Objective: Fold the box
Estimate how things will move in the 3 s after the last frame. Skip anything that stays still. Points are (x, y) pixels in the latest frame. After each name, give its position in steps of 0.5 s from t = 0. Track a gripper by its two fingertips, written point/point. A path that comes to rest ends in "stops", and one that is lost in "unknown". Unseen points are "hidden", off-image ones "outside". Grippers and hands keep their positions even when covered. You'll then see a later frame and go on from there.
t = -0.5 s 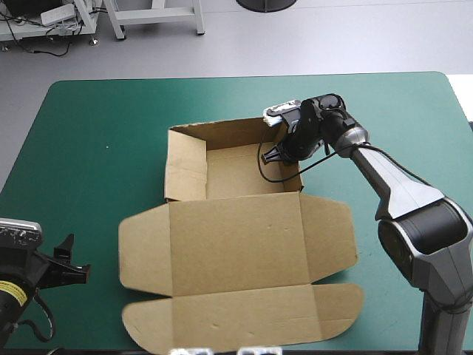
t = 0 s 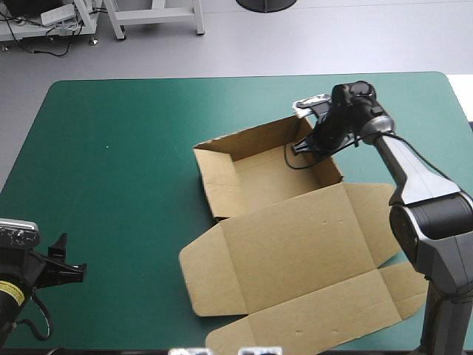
open cardboard box: (291, 236) (329, 226) (367, 217) (398, 209) stops
left gripper: (33, 228)/(64, 234) (32, 226)/(64, 231) (31, 224)/(63, 228) (30, 221)/(63, 226) (35, 219)/(68, 224) (61, 217)/(91, 223) (86, 215)/(115, 221)
right gripper: (313, 157)/(319, 154) (361, 157)/(367, 154) (409, 157)/(415, 154) (446, 147)/(452, 140) (435, 113)/(441, 91) (395, 165)/(411, 146) (354, 217)/(381, 202)

